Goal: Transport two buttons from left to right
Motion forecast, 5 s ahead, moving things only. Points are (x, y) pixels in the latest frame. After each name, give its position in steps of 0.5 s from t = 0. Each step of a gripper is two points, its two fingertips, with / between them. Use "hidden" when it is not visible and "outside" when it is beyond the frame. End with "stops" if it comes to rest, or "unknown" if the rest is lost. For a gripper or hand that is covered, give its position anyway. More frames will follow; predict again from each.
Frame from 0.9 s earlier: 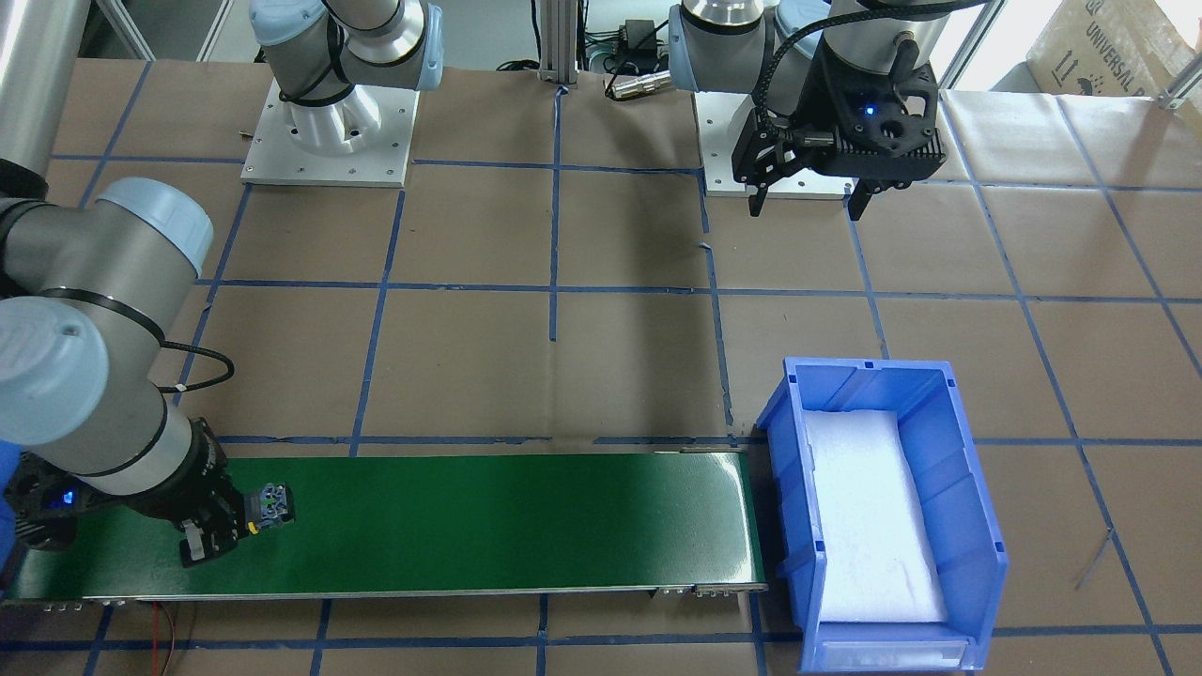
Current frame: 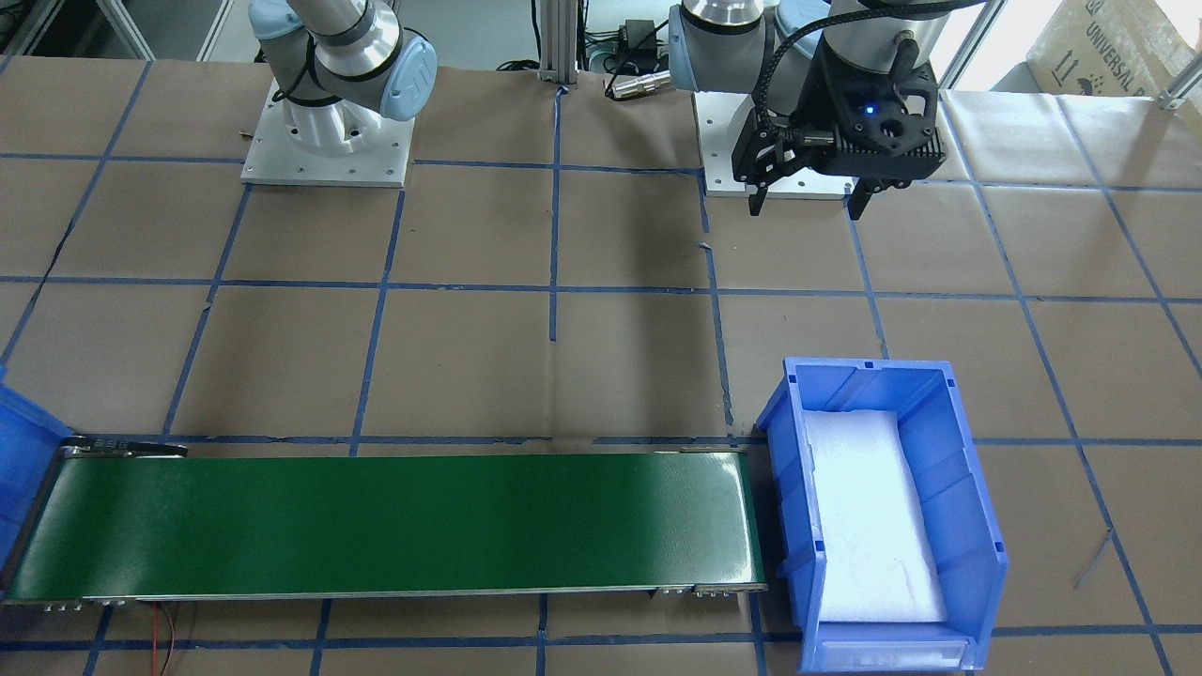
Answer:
robot's left gripper: (847, 214)/(757, 209) (847, 214)/(757, 209) (847, 214)/(757, 209) (843, 228)/(753, 222) stops
robot's right gripper: outside outside outside outside outside outside outside (180, 360)/(101, 314) (337, 259)/(249, 231) (312, 263)/(218, 239) (316, 250)/(218, 236)

